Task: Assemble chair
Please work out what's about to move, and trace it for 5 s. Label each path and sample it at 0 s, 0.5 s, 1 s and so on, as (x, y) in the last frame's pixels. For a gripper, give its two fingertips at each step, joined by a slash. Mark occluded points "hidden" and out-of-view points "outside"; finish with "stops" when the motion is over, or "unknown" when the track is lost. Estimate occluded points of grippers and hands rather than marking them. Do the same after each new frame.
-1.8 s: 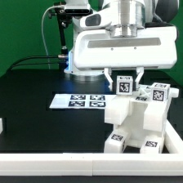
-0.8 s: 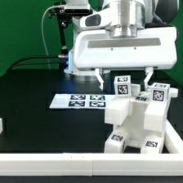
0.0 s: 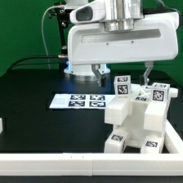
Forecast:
gripper: (106, 86)/(140, 85) (109, 89)/(135, 88) (116, 89)/(128, 89) (118, 89)/(128, 91) (123, 88)/(125, 91) (125, 88)/(124, 91) (121, 84)/(132, 90) (113, 86)/(139, 89) (114, 87)/(139, 89) (121, 88)/(129, 90) (127, 89)/(125, 93)

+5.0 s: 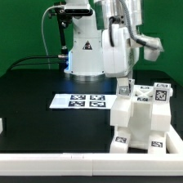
white cube nut with tags: (125, 88) (125, 88) (125, 88) (124, 88) (123, 87) (125, 90) (127, 92) stops
white toy chair: (142, 118) (142, 118) (141, 118) (141, 118) (141, 118) (145, 119) (146, 120) stops
gripper: (127, 89)/(125, 93) (129, 90)/(126, 95) (118, 86)/(134, 93) (113, 88)/(136, 91) (120, 89)/(129, 91) (126, 92)/(126, 95) (128, 92)/(126, 95) (121, 87)/(138, 93) (112, 91)/(143, 96) (122, 92)/(133, 95) (128, 93)/(129, 97)

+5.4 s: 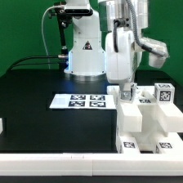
gripper: (129, 94)/(127, 97) (119, 91)/(138, 97) (115, 92)/(142, 98) (124, 94)/(132, 97) (130, 94)/(127, 98) (130, 94)/(126, 98) (122, 93)/(135, 99) (114, 94)/(140, 97) (121, 95)/(130, 97) (126, 94)/(125, 98) (126, 93)/(124, 99)

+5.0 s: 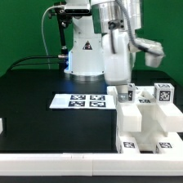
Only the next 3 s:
gripper: (126, 93)/(124, 99) (118, 92)/(135, 99) (110, 92)/(144, 92) (117, 93)/(133, 93) (120, 92)/(130, 95) (128, 91)/(127, 96) (129, 92)/(127, 96)

